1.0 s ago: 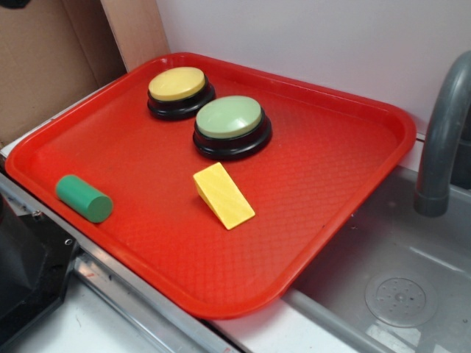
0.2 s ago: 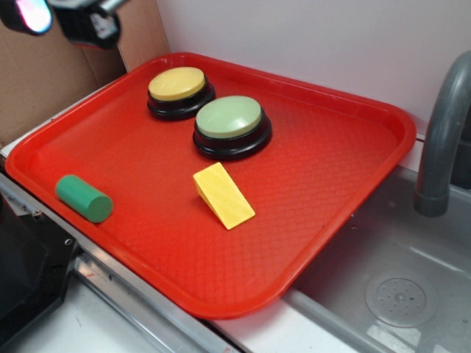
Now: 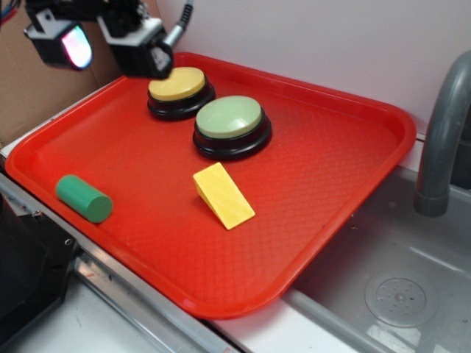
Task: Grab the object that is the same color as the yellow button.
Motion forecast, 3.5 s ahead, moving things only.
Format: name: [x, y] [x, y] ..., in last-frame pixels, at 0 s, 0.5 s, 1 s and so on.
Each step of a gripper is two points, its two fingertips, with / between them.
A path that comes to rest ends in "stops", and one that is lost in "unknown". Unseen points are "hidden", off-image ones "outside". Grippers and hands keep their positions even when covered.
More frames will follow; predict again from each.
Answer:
yellow wedge block: [222, 196] [222, 196] [222, 196] [222, 196] [184, 161] [101, 87] [55, 65] [28, 34]
robot's right gripper: [84, 68]/[145, 72] [142, 144]/[210, 128] [187, 186]/[246, 163] [206, 207]/[262, 185] [177, 177]/[221, 164] [116, 100]/[153, 101] [83, 69]/[103, 71] [40, 38]/[51, 38]

